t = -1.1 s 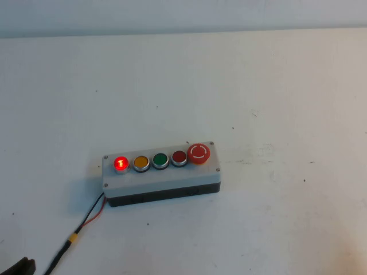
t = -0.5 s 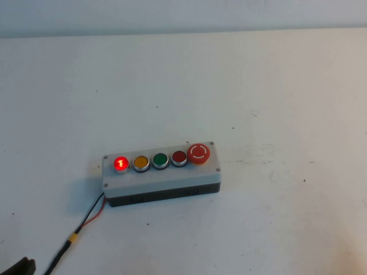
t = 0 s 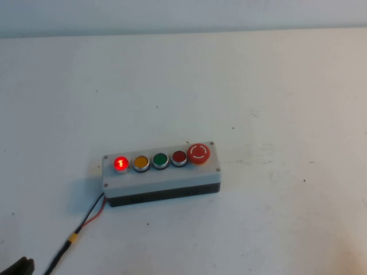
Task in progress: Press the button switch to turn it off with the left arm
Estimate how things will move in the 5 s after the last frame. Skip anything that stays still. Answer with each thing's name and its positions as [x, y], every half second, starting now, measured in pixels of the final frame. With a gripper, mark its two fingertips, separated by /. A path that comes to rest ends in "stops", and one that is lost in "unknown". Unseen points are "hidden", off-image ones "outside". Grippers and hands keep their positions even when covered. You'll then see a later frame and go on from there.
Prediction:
robot's left gripper: [30, 264]/[30, 264] [28, 239]/[28, 239] [49, 233]/[49, 233] [89, 167]/[89, 167] [120, 149]/[120, 149] [121, 159]/[121, 159] [121, 156]/[121, 156] [66, 136]/[66, 136] [18, 190]/[18, 190] [22, 200]/[22, 200] [6, 229]/[6, 229]

